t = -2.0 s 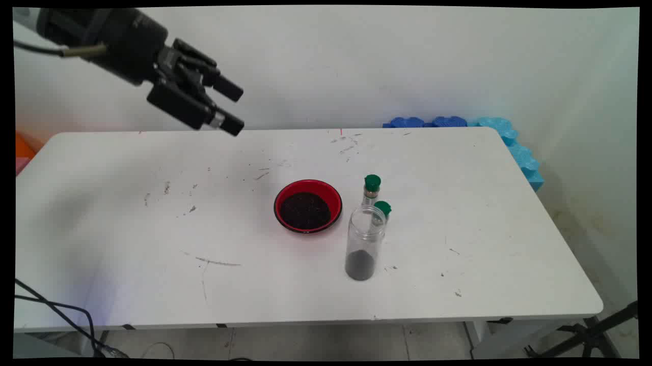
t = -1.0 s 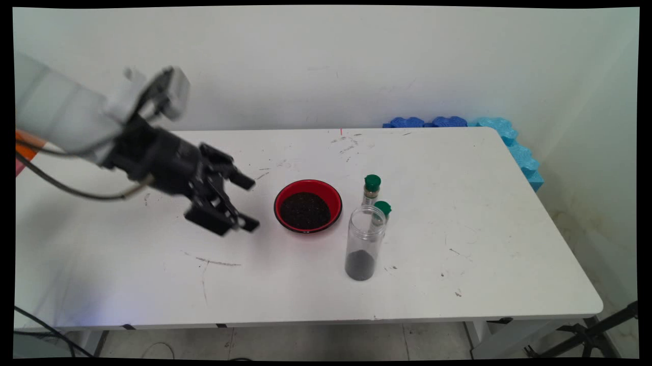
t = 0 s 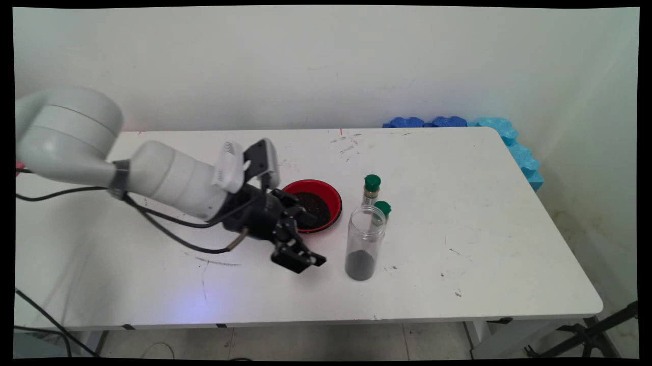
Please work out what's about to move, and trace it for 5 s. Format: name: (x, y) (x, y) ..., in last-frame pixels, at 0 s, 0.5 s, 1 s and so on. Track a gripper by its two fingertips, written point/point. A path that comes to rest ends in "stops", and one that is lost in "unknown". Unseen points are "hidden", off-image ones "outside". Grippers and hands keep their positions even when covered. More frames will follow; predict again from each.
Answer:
clear plastic jar: (364, 243) (364, 243) (364, 243) (364, 242) (364, 239) (355, 229) (346, 220) (331, 204) (315, 186) (302, 175) (298, 176)
black two-finger gripper: (324, 261)/(314, 220) (344, 260)/(334, 219) (359, 258)/(347, 218) (366, 254)/(355, 218) (368, 246)/(360, 218) (356, 238)/(351, 208) (344, 230)/(343, 198) (329, 212)/(329, 182) (312, 191)/(313, 163) (300, 176)/(300, 153) (299, 170)/(292, 154)

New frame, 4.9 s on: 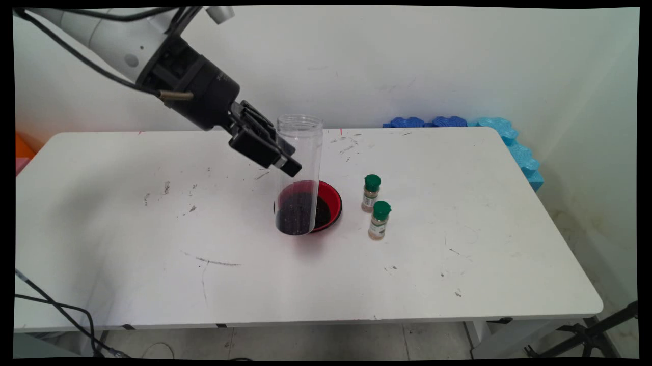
clear plastic jar: (297, 174) (301, 180) (308, 181) (310, 184) (314, 188) (320, 189) (326, 188) (332, 184) (339, 179) (345, 173) (348, 170)
black two-finger gripper: (297, 171)/(293, 151) (303, 167)/(289, 159) (312, 163)/(290, 167) (314, 165)/(291, 175) (317, 166)/(293, 182) (321, 162)/(298, 185) (325, 159)/(304, 188) (330, 157)/(310, 189) (334, 153)/(317, 188) (337, 150)/(323, 185) (339, 147)/(327, 183)

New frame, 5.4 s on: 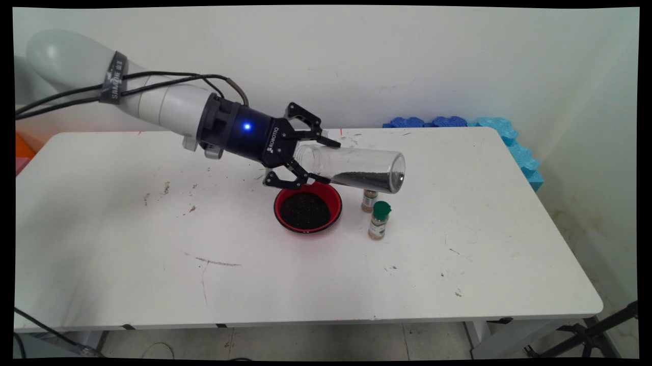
clear plastic jar: (348, 169) (343, 170) (343, 165) (345, 159) (346, 153) (349, 150) (351, 147) (352, 144) (353, 138) stops
black two-finger gripper: (339, 145)/(329, 182) (334, 149)/(326, 184) (334, 146)/(327, 180) (334, 142)/(330, 176) (335, 138)/(333, 171) (338, 137)/(336, 169) (339, 136)/(338, 168) (340, 133)/(339, 164) (340, 128)/(341, 160) (340, 123)/(342, 156) (341, 120)/(340, 156)

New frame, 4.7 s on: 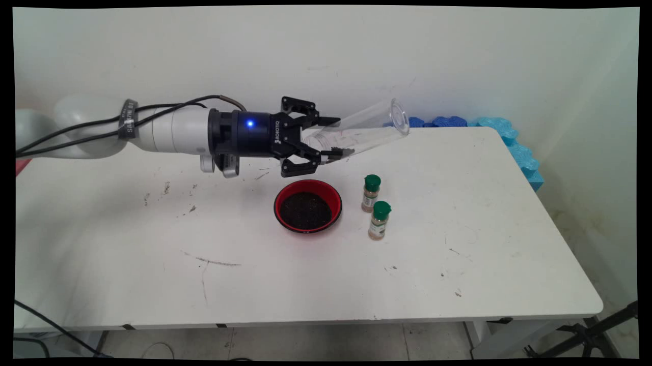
clear plastic jar: (354, 131) (353, 136) (349, 140) (344, 134) (337, 123) (330, 112) (326, 112) (324, 119) (325, 128) (327, 137) (334, 155)
black two-finger gripper: (340, 121)/(342, 155) (341, 119)/(338, 156) (340, 117)/(332, 154) (337, 110)/(323, 142) (333, 98)/(315, 124) (327, 91)/(309, 109) (325, 97)/(309, 101) (324, 111)/(312, 101) (323, 130)/(318, 109) (327, 142)/(322, 117) (335, 161)/(328, 135)

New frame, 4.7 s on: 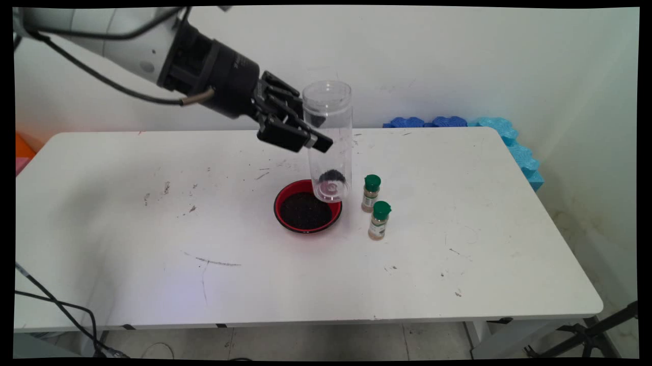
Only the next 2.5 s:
clear plastic jar: (329, 140) (338, 167) (346, 194) (355, 220) (357, 231) (359, 241)
black two-finger gripper: (330, 146)/(324, 121) (339, 173)/(332, 147) (348, 200)/(340, 172) (357, 226)/(348, 197) (359, 238)/(350, 209) (362, 249)/(352, 220)

